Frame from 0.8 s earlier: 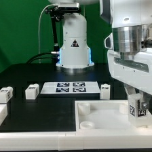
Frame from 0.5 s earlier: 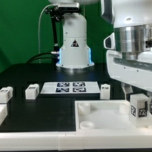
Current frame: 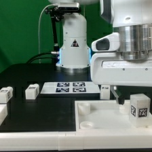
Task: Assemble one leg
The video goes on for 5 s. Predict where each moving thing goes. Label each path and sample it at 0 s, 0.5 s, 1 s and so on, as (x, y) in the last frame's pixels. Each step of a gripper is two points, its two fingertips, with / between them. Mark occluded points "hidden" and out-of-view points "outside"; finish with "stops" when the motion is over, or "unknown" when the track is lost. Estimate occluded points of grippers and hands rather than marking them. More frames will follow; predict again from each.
gripper: (124, 104)/outside (124, 106)/outside (132, 106)/(144, 104) (132, 105)/(146, 105) (132, 104)/(144, 106) (135, 103)/(143, 107) (128, 102)/(151, 109) (124, 104)/outside (125, 105)/outside (130, 105)/(148, 103) (132, 105)/(146, 104)

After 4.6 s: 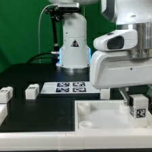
white table leg with tags: (138, 112) (139, 112) (139, 112) (140, 112) (140, 112) (140, 112) (140, 112) (138, 112) (131, 111) (125, 111) (123, 111)
white square tabletop: (112, 117) (112, 117) (112, 117) (113, 117) (113, 117) (113, 117) (113, 117) (111, 117) (107, 116) (102, 114) (100, 114)
gripper: (130, 105)/(148, 103) (132, 104)/(147, 104) (132, 103)/(145, 105) (134, 102)/(144, 106) (127, 102)/outside (123, 104)/outside (123, 106)/outside (129, 106)/(146, 104) (132, 104)/(146, 105) (122, 103)/(135, 106) (112, 102)/(135, 108)

